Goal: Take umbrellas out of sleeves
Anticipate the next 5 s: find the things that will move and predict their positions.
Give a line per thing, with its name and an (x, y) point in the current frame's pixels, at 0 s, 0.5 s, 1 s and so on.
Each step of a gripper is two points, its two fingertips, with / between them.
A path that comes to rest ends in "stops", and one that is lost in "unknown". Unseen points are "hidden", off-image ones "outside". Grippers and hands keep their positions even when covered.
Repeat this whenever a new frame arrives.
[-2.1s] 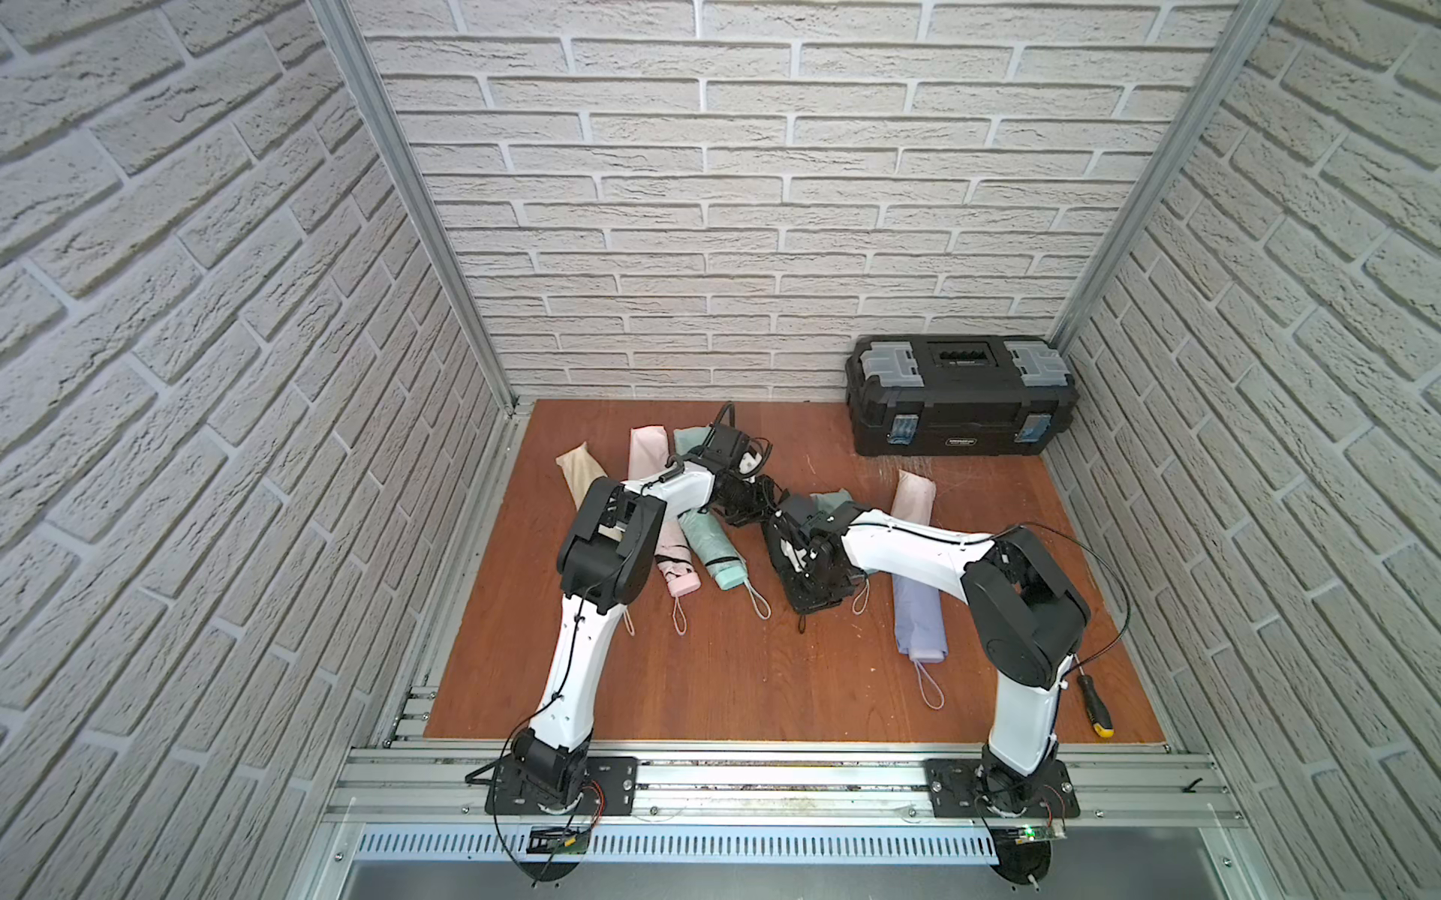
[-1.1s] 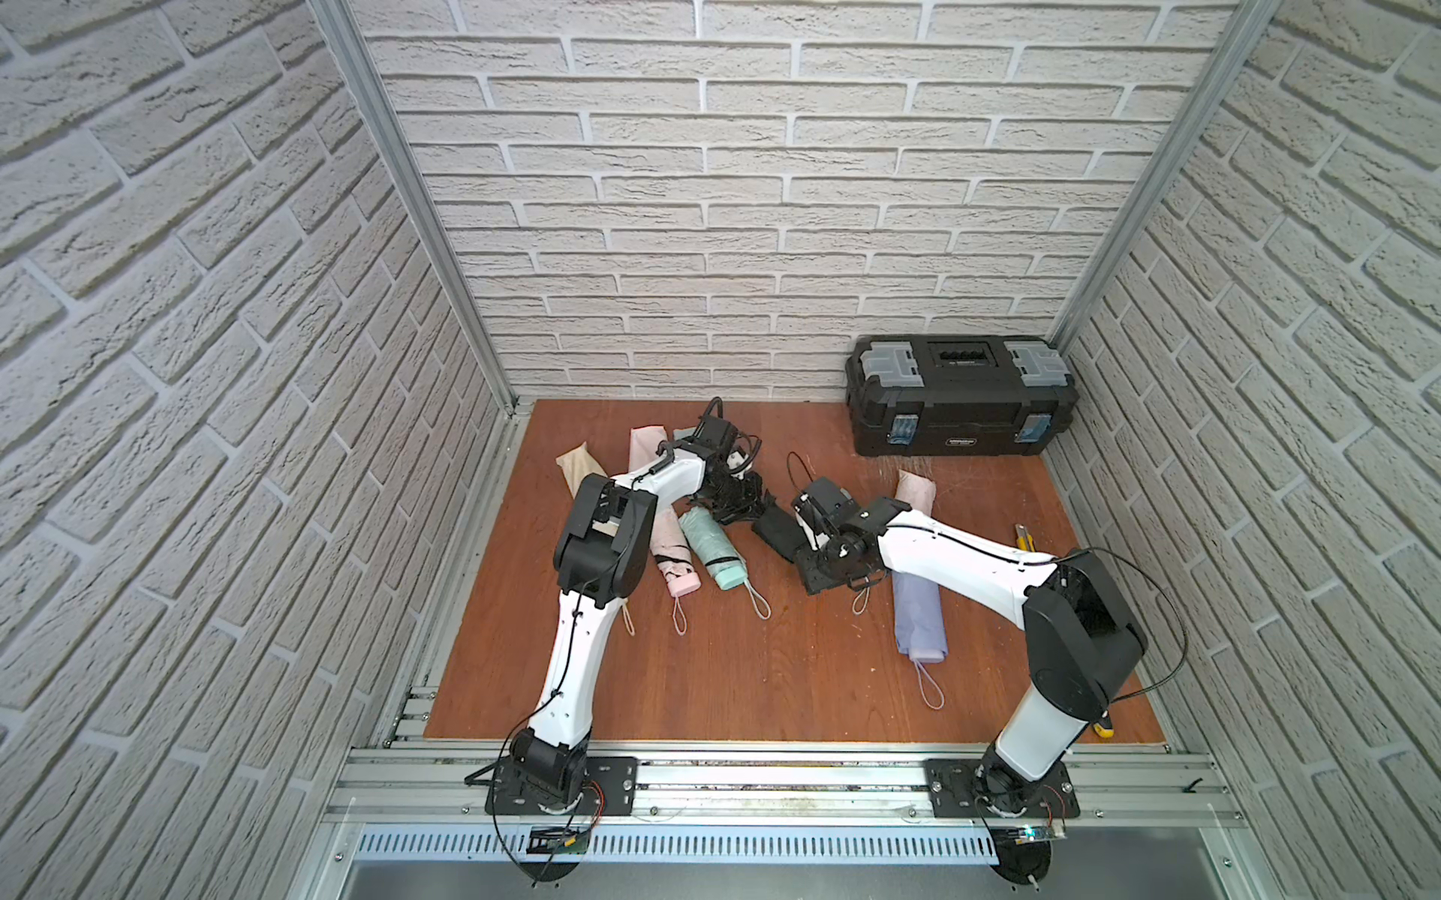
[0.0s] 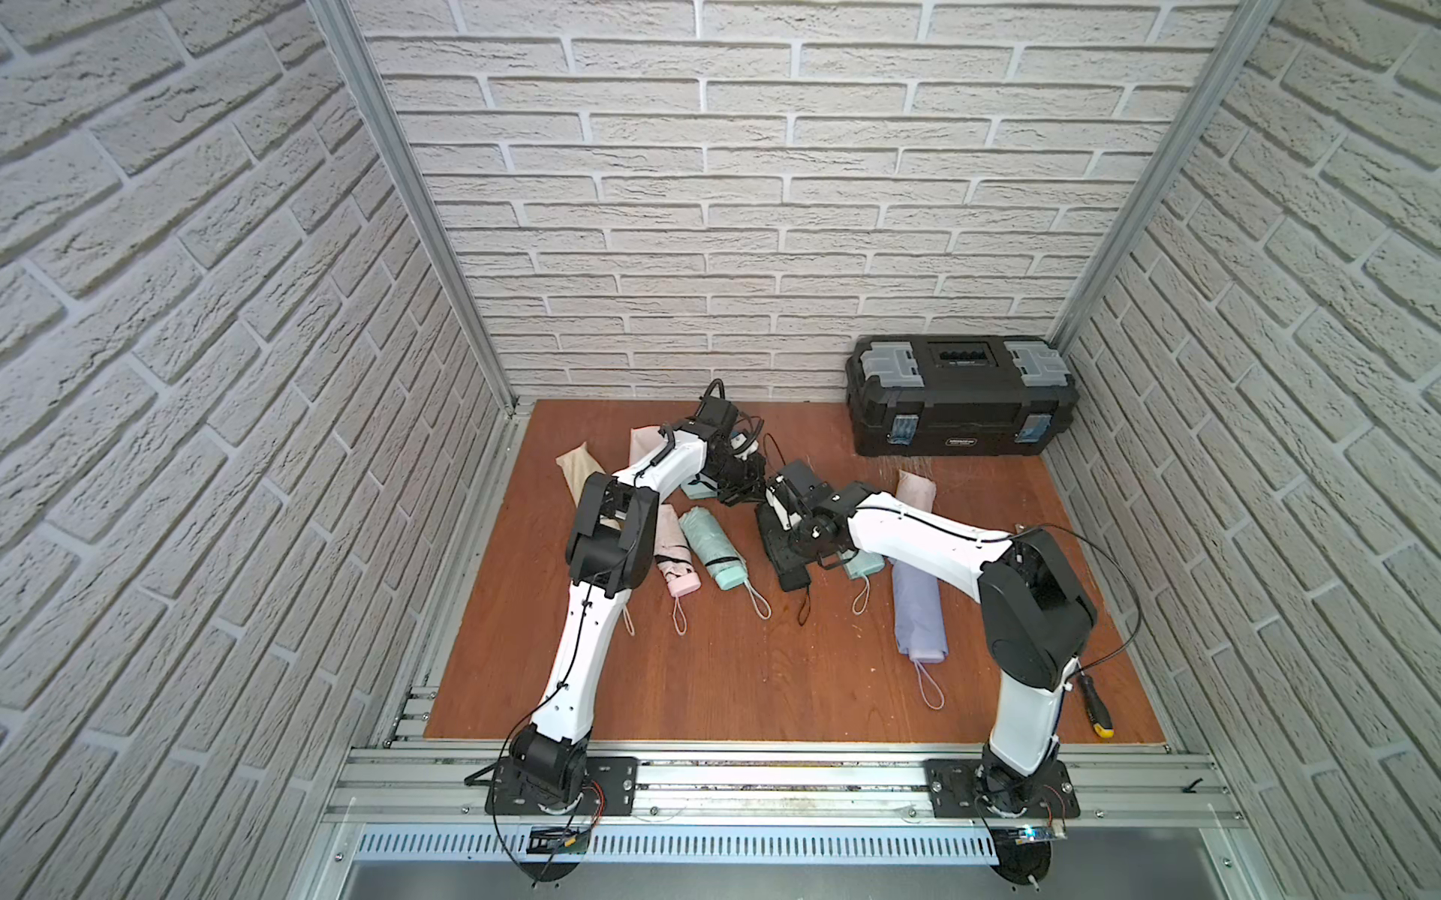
black umbrella sleeve: (777, 531) (775, 529) (775, 524) (772, 518) (769, 512) (769, 507) (772, 505) (756, 479) (752, 468) (752, 462) (743, 459)
robot's left gripper: (773, 499)/(774, 498) (773, 500)/(773, 499) (770, 491)/(770, 490) (761, 479)/(762, 479) (756, 472)/(756, 472) (754, 472)/(754, 472) (755, 467)/(756, 467) (745, 451)/(746, 451) (730, 424)/(731, 423) (726, 429)/(738, 421) (708, 410)/(728, 397)
robot's right gripper: (773, 558)/(800, 548) (775, 568)/(806, 558) (779, 565)/(799, 560) (781, 565)/(801, 561) (777, 564)/(800, 560) (779, 566)/(797, 563) (784, 570)/(802, 566) (784, 584)/(802, 580) (789, 595)/(807, 591) (783, 589)/(801, 585) (759, 566)/(777, 563)

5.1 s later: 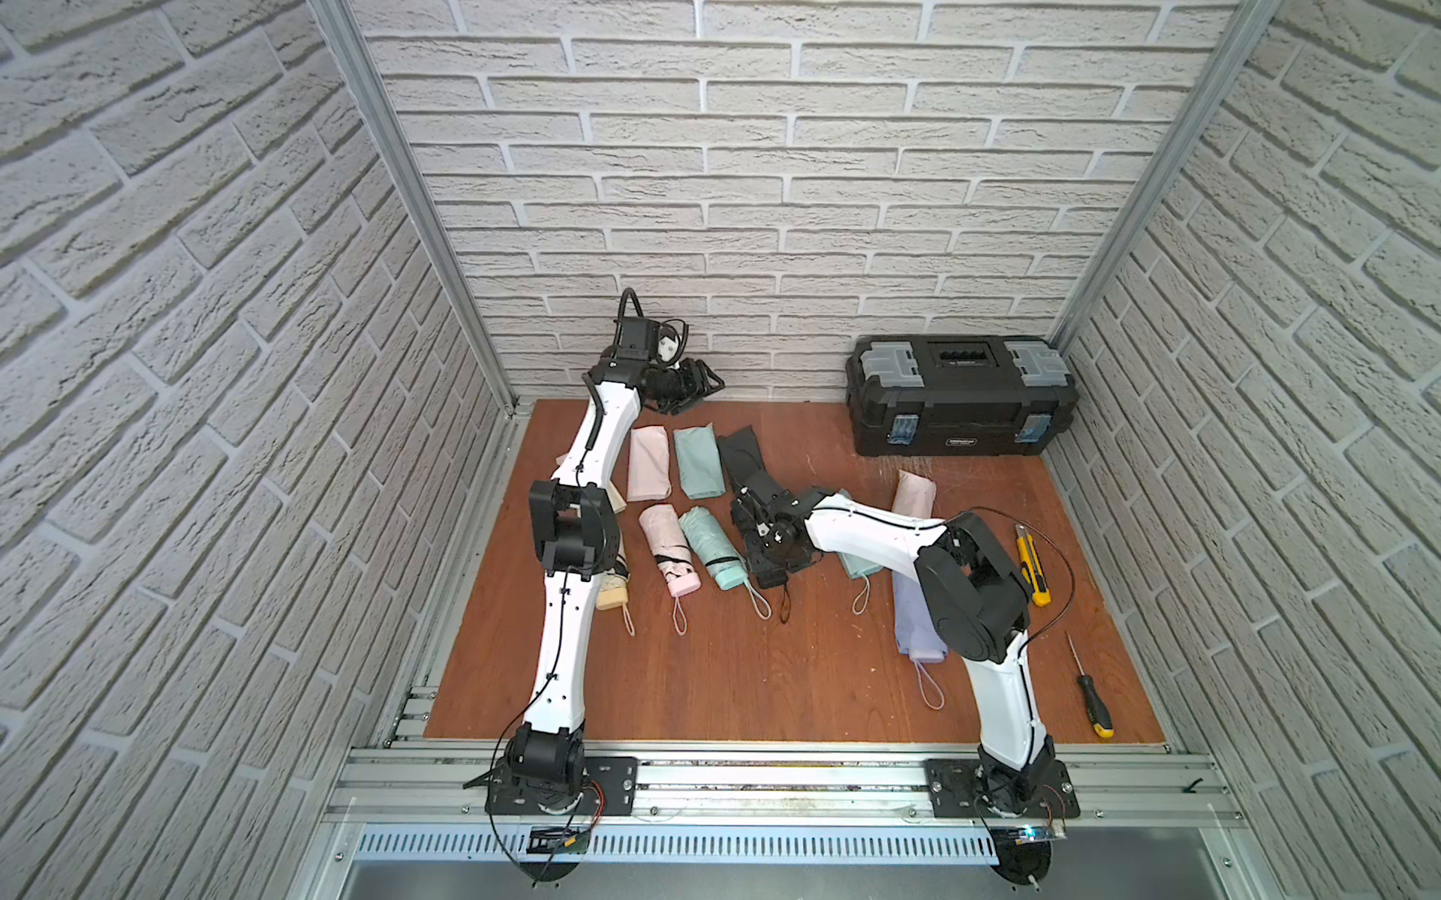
robot's left gripper: (706, 399)/(726, 386) (734, 419)/(754, 409) (791, 473)/(813, 470) (786, 493)/(808, 493) (794, 496)/(817, 497) (793, 490)/(815, 491) (792, 487)/(814, 488) (789, 486)/(810, 485) (787, 479)/(808, 475) (803, 499)/(824, 490) (815, 504)/(830, 497)
robot's right gripper: (756, 564)/(774, 561) (763, 558)/(794, 551) (847, 599)/(879, 597) (852, 606)/(893, 609) (849, 602)/(883, 608) (845, 596)/(867, 600) (858, 603)/(859, 604) stops

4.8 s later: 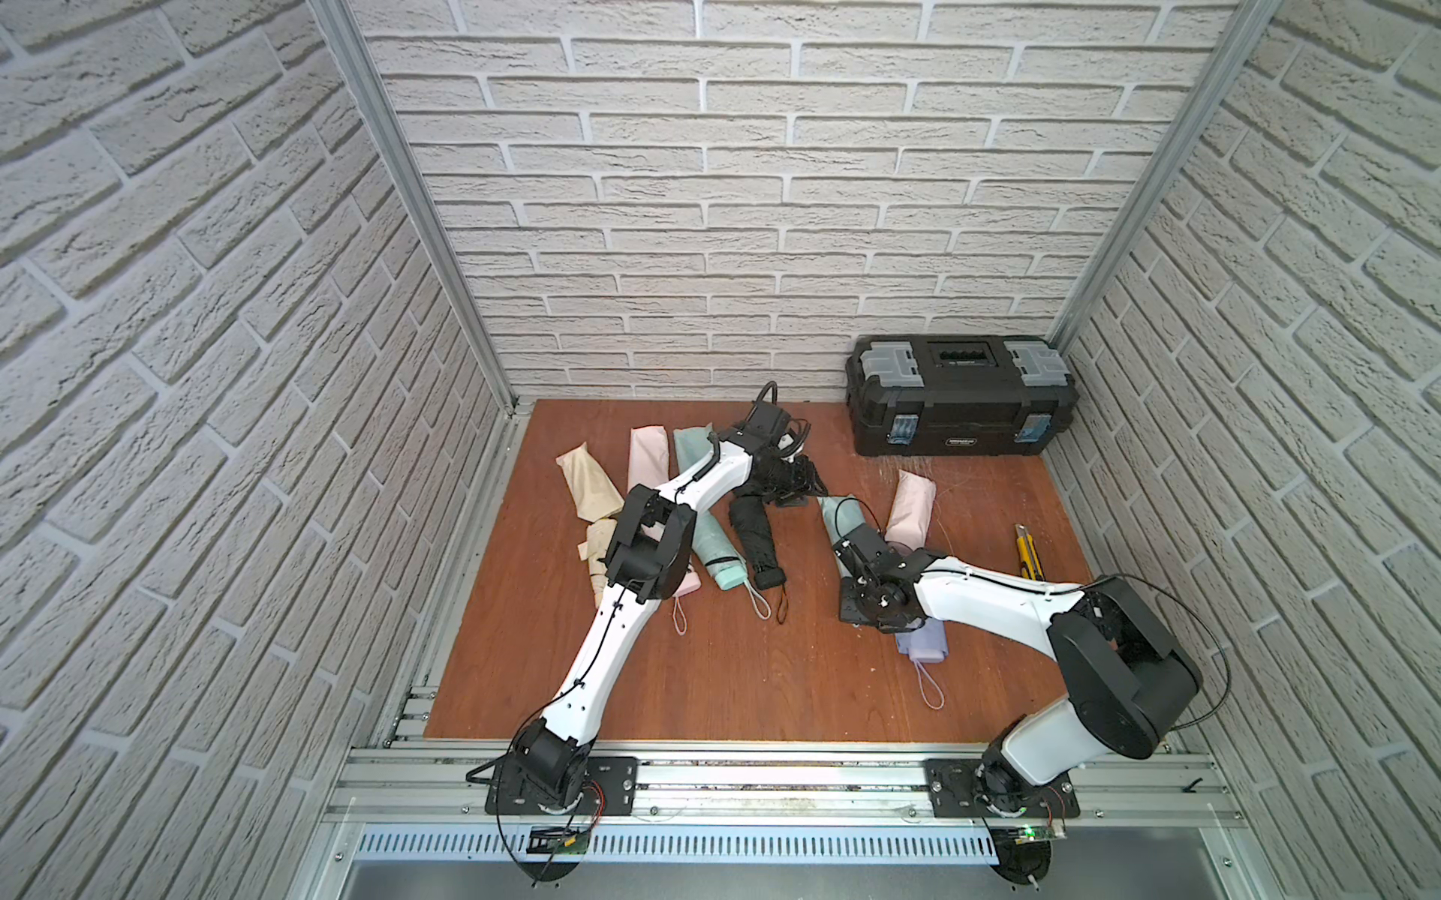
mint green folded umbrella: (849, 542) (849, 542) (848, 543) (842, 547) (835, 552) (833, 558) (831, 569) stops
mint green umbrella sleeve: (847, 535) (847, 535) (845, 534) (835, 528) (826, 522) (820, 518) (812, 510) (799, 495) (799, 468) (793, 457) (789, 459)
robot's left gripper: (811, 503)/(829, 495) (823, 501)/(829, 499) (823, 498)/(824, 498) (812, 485)/(812, 485) (803, 474)/(804, 473) (799, 473)/(799, 473) (795, 472)/(796, 472) (781, 452)/(782, 452) (784, 422)/(784, 421) (770, 415)/(771, 415) (746, 419)/(780, 405)
robot's right gripper: (856, 611)/(857, 611) (855, 611)/(856, 611) (855, 611)/(856, 611) (854, 614)/(854, 614) (842, 620)/(843, 620) (838, 622)/(839, 622) (836, 625)/(836, 625) (856, 655)/(856, 655) (848, 655)/(868, 656) (840, 631)/(861, 631) (821, 597)/(862, 591)

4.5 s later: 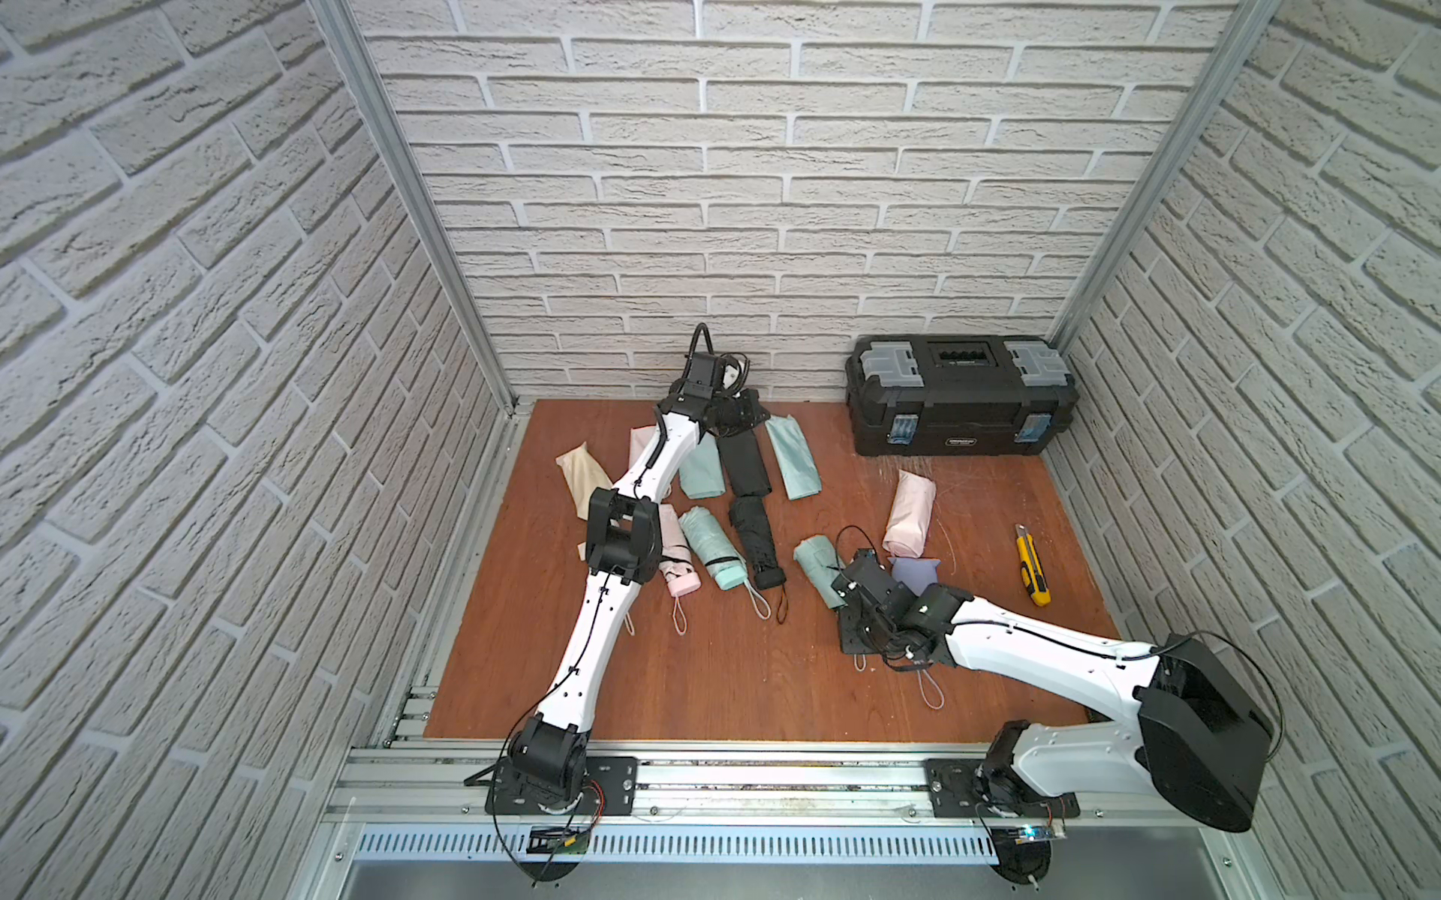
lavender umbrella in sleeve: (919, 610) (919, 610) (919, 610) (919, 610) (919, 610) (919, 610) (919, 610) (919, 610) (919, 609) (924, 607) (948, 603)
robot's left gripper: (770, 415)/(771, 415) (746, 419)/(780, 405) (736, 415)/(778, 403) (736, 443)/(779, 434) (732, 450)/(776, 441) (746, 457)/(791, 451) (774, 472)/(818, 472) (811, 496)/(854, 499) stops
robot's right gripper: (840, 631)/(861, 631) (821, 597)/(862, 591) (813, 601)/(859, 591) (807, 598)/(845, 592) (783, 583)/(820, 583) (790, 577)/(831, 577) (853, 594)/(899, 596) (902, 618)/(949, 632) (893, 620)/(936, 630) (909, 611)/(949, 625) (929, 565)/(978, 585)

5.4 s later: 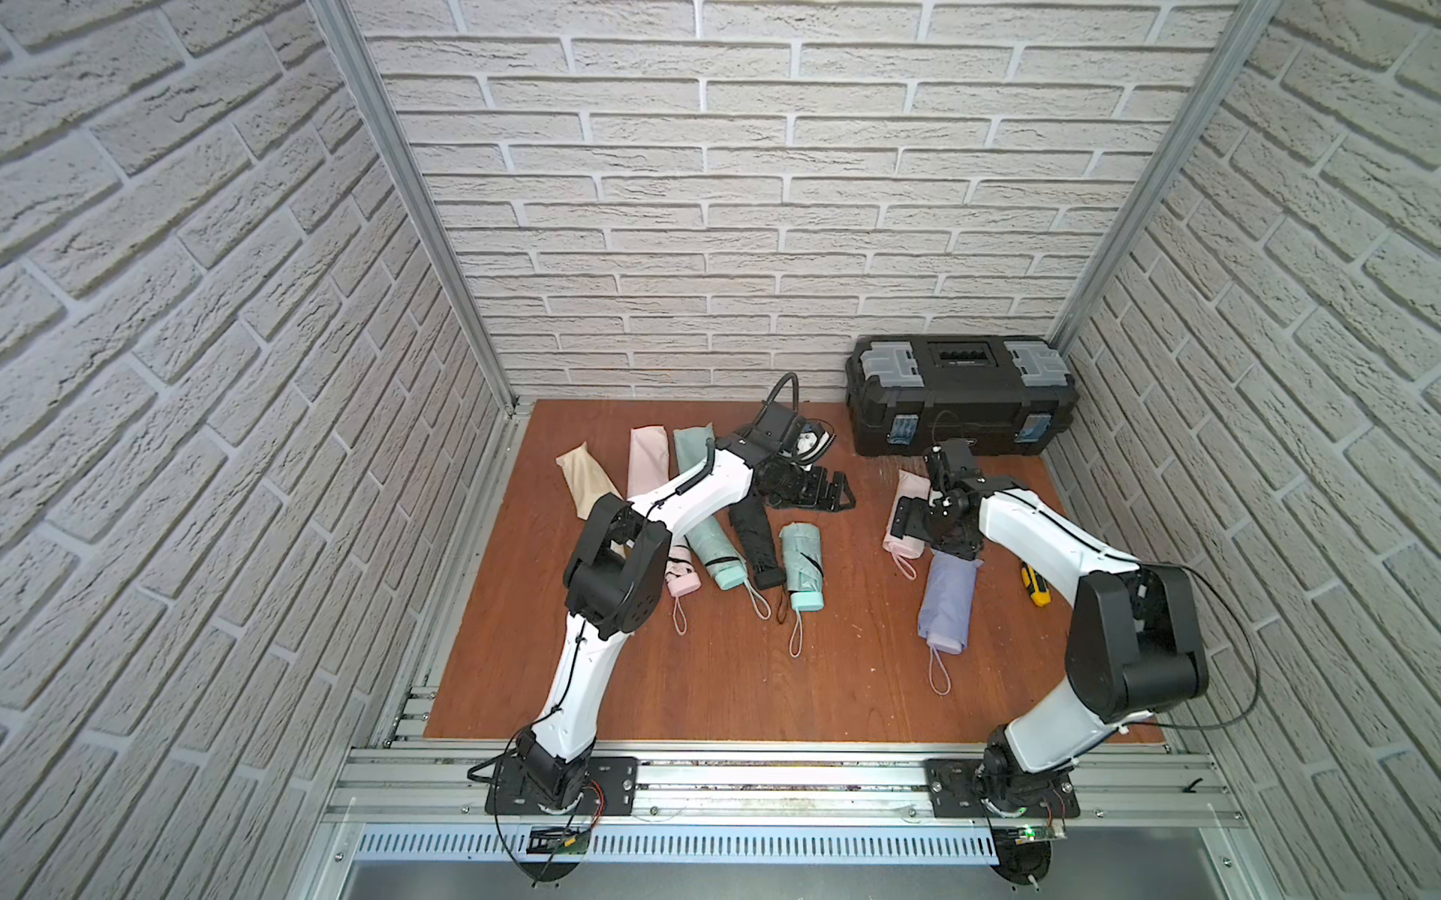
pink umbrella in sleeve: (910, 513) (907, 515) (876, 538) (874, 556) stops
robot's left gripper: (811, 503)/(853, 504) (789, 514)/(830, 511) (784, 505)/(825, 501) (780, 504)/(821, 500) (785, 497)/(827, 494) (788, 497)/(830, 493) (785, 499)/(827, 495) stops
robot's right gripper: (899, 529)/(947, 545) (886, 524)/(925, 536) (863, 552)/(889, 552) (860, 567)/(897, 565) (870, 611)/(903, 609) (856, 608)/(893, 605) (853, 615)/(889, 614) (850, 614)/(886, 612) (859, 625)/(890, 624) (871, 626)/(880, 625) (873, 628)/(882, 628)

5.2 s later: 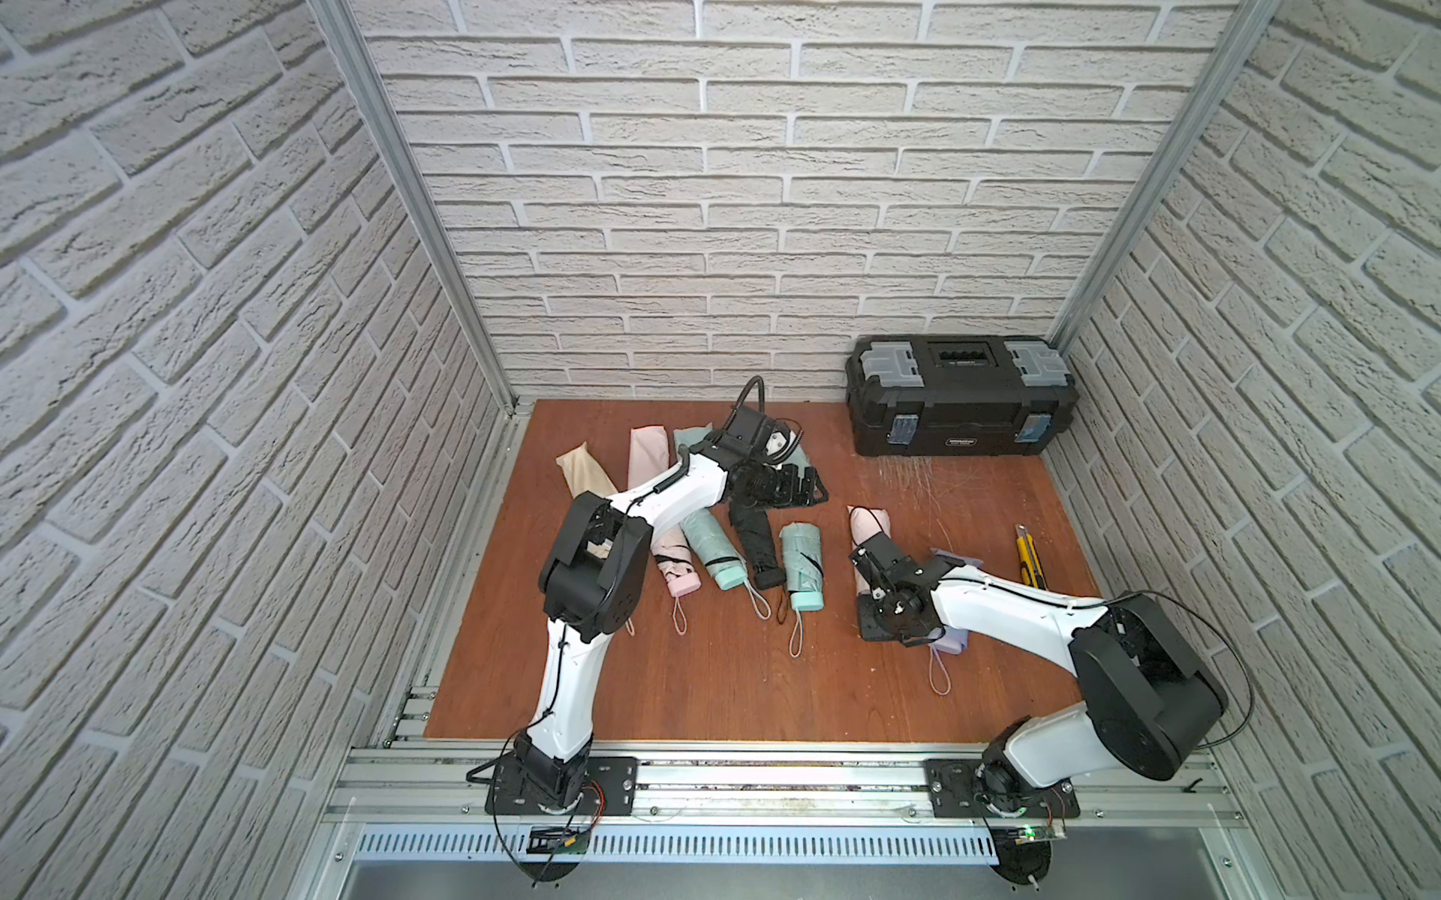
robot's left gripper: (784, 502)/(825, 497) (801, 481)/(841, 476) (829, 488)/(866, 478) (840, 509)/(871, 500) (829, 522)/(849, 516) (848, 493)/(863, 489) (841, 518)/(861, 514) stops

